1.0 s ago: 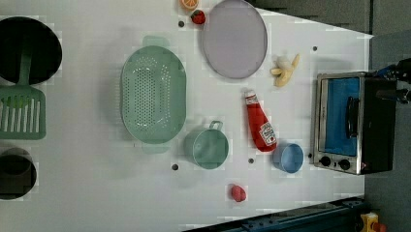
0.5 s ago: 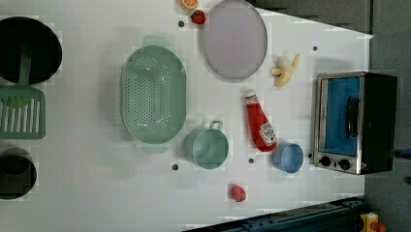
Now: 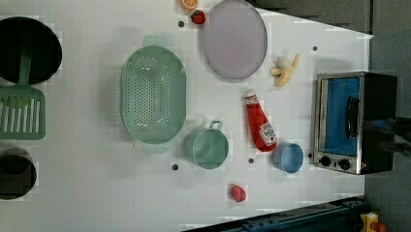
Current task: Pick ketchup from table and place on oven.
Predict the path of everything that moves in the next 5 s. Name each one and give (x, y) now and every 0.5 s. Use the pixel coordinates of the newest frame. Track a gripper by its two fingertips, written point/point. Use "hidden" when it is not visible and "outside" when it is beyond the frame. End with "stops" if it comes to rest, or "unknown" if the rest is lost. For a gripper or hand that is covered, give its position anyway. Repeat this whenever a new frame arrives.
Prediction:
red ketchup bottle: (260, 124) (260, 124) (260, 124) (260, 123) (261, 118) (299, 112) (359, 104) (400, 100) (405, 103) (398, 107) (391, 111)
robot gripper: (365, 125)/(375, 145) (283, 141)/(301, 140) (267, 132)/(286, 132) (255, 132)/(273, 131) (249, 133)/(267, 131) (283, 130)/(303, 130) (339, 125)/(361, 126) (384, 110)/(401, 110) (395, 104)/(409, 108) (392, 107)/(406, 115) (389, 109)/(403, 123)

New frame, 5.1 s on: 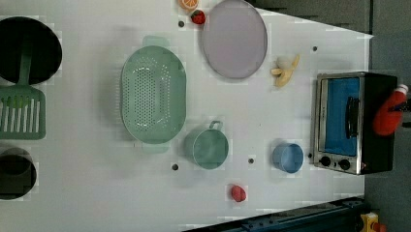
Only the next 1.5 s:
robot gripper: (389, 110)/(403, 124) (393, 100)/(405, 117) (395, 91)/(408, 90) (395, 99)/(407, 98)

